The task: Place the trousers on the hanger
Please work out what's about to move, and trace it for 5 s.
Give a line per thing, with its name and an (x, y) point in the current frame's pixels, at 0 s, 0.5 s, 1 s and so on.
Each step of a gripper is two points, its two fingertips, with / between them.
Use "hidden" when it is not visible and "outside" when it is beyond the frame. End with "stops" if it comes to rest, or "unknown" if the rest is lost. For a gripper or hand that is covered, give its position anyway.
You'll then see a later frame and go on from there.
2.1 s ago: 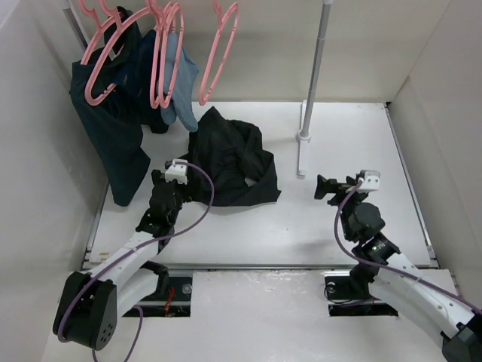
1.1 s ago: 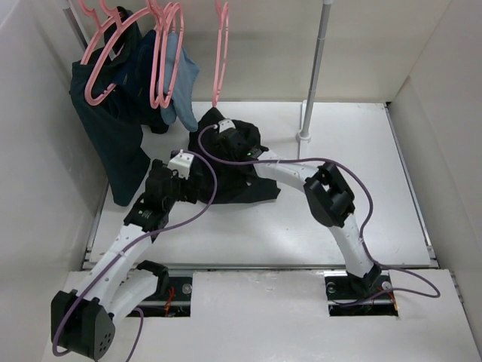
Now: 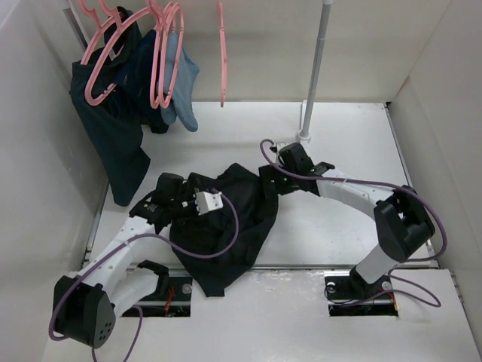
black trousers: (223, 226) (234, 216) (267, 184) (267, 190) (273, 174) (276, 168) (271, 139) (269, 189) (262, 197) (275, 203) (267, 207)
robot's left gripper: (193, 195)/(200, 222) (192, 206)/(191, 234) (213, 192)/(210, 220) (235, 212)/(223, 236) (233, 214)/(218, 236) (227, 222)/(226, 224) (179, 142)/(180, 145) (198, 193)/(198, 215) (172, 200)/(174, 221) (149, 210)/(155, 232) (145, 201)/(157, 220)
robot's right gripper: (260, 194)/(280, 188) (268, 204)/(268, 204) (306, 119)/(306, 119) (316, 123)/(317, 124) (337, 99)/(338, 99) (342, 100)/(343, 100) (366, 91)/(367, 91) (367, 125)/(368, 125) (370, 153)/(371, 154) (399, 186)/(405, 215) (362, 158)/(381, 177)

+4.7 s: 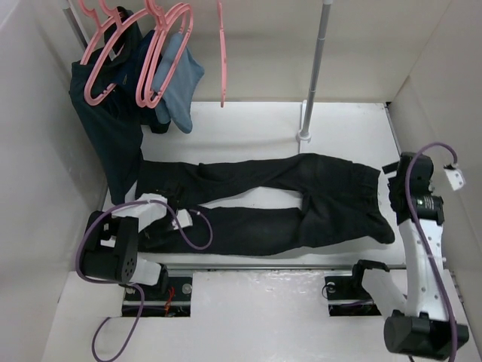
black trousers: (271, 207) (264, 208) (264, 207) (268, 194) (271, 182) (271, 187) (271, 192) (272, 192) (271, 192) (277, 180) (263, 197)
robot's left gripper: (139, 221)/(144, 244) (150, 177)/(165, 196) (155, 206)/(156, 208) (144, 165)/(145, 166) (152, 188)/(154, 190) (138, 166)/(139, 167) (136, 215)/(137, 216) (136, 212)/(137, 213) (135, 209)/(136, 210) (131, 164)/(132, 165) (135, 225)/(137, 226)
robot's right gripper: (395, 170)/(407, 197) (358, 157)/(378, 173) (357, 167)/(371, 175) (384, 152)/(384, 152) (387, 147)/(387, 147) (392, 151)/(392, 151) (385, 182)/(394, 206) (390, 162)/(400, 187) (365, 170)/(371, 185) (378, 133)/(379, 133) (369, 185)/(379, 205)

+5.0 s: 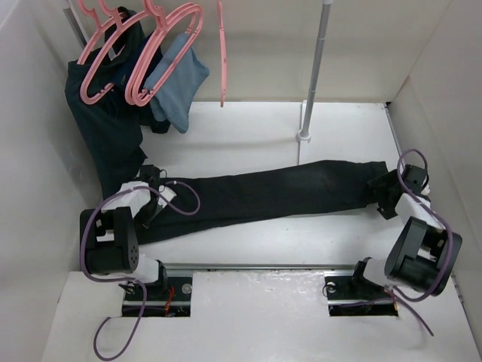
black trousers: (262, 198) (261, 198) (262, 198) (275, 199) (280, 200) (279, 199) (281, 202) (289, 195) (296, 187) (277, 194) (255, 204)
robot's left gripper: (135, 227)/(136, 228) (136, 221)/(142, 225) (137, 225)/(147, 234) (151, 209)/(160, 222) (170, 213)/(171, 215) (169, 194)/(169, 196) (164, 237)/(166, 244) (170, 186)/(177, 199) (184, 197)/(192, 209) (204, 191)/(211, 204) (191, 189)/(200, 199)
robot's right gripper: (368, 186)/(379, 208) (373, 182)/(383, 204) (377, 189)/(378, 191) (422, 166)/(423, 168) (419, 171)/(420, 173) (416, 175)/(417, 177) (417, 170)/(419, 172) (421, 146)/(423, 148) (423, 109)/(426, 111) (328, 108)/(331, 108) (263, 154)/(266, 154)

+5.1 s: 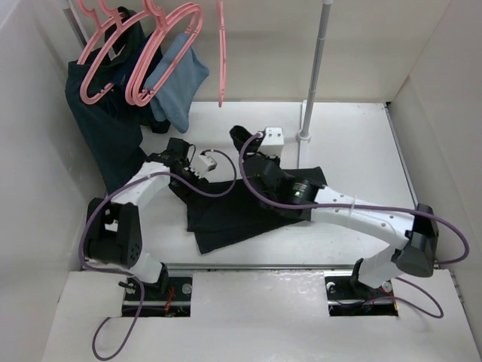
black trousers: (252, 205) (251, 207) (251, 207) (251, 207) (252, 207) (258, 207) (262, 210) stops
robot's left gripper: (183, 192)/(192, 201) (151, 204)/(163, 209) (139, 191)/(155, 195) (184, 210)/(195, 226) (197, 219)/(201, 234) (204, 208)/(205, 211) (204, 217)/(207, 230) (205, 153)/(219, 168) (175, 97)/(196, 103) (145, 112)/(167, 114) (144, 122)/(166, 124)
robot's right gripper: (255, 158)/(258, 158) (214, 187)/(216, 187) (190, 262)/(204, 238) (273, 192)/(296, 192) (296, 189)/(315, 194) (320, 199)/(320, 199) (328, 188)/(347, 203) (277, 121)/(303, 118) (224, 68)/(243, 64) (201, 64)/(217, 67) (193, 51)/(204, 53)

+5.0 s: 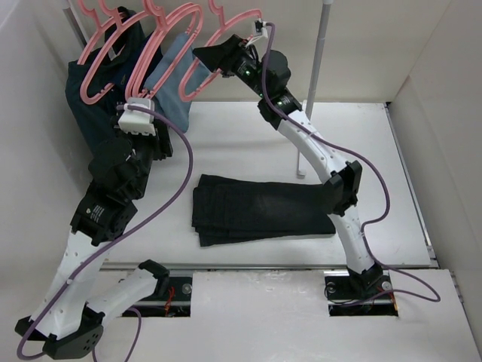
pink plastic hanger: (219, 50) (214, 46) (218, 45) (217, 46) (225, 57) (230, 109) (248, 152) (270, 184) (272, 188) (270, 196) (267, 198)
robot's left gripper: (144, 122)/(166, 124) (145, 127)/(167, 129) (146, 128)/(167, 130) (144, 131)/(166, 133) (141, 133)/(162, 135) (153, 137)/(184, 148) (212, 145)/(233, 159) (231, 167)/(244, 176) (244, 180)/(246, 181) (238, 190)/(239, 190) (232, 189)/(234, 189)
robot's right gripper: (193, 51)/(204, 53) (186, 54)/(193, 60) (186, 50)/(191, 56) (190, 39)/(191, 43) (183, 55)/(184, 56) (196, 123)/(197, 122) (237, 197)/(238, 196) (258, 214)/(260, 213) (263, 216)/(265, 215) (304, 182)/(323, 191) (314, 210)/(334, 223)

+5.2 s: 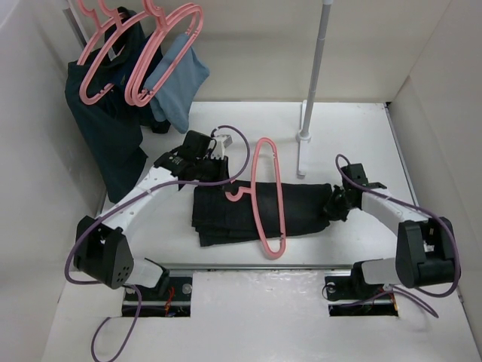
black trousers: (261, 210) (241, 207) (240, 208) (238, 207) (237, 206) (239, 206) (240, 207) (241, 207) (247, 207) stops
pink plastic hanger: (265, 198) (261, 195) (256, 194) (257, 191) (259, 191) (264, 192) (268, 193) (273, 192) (287, 185) (291, 185) (295, 186)
robot's left gripper: (230, 189)/(232, 189) (228, 187)/(230, 187) (231, 183)/(232, 184) (235, 177)/(236, 178) (239, 177)/(240, 177) (250, 175)/(251, 176) (251, 174)/(253, 175) (250, 167)/(263, 174) (242, 169)/(257, 175) (256, 198)/(267, 203) (262, 187)/(263, 188)
robot's right gripper: (321, 217)/(321, 217) (264, 198)/(265, 198) (248, 205)/(258, 205) (251, 201)/(269, 198) (270, 190)/(270, 190) (263, 201)/(269, 202) (261, 200)/(278, 200) (262, 193)/(265, 194) (279, 189)/(281, 190) (282, 190)/(284, 191) (296, 187)/(297, 188)

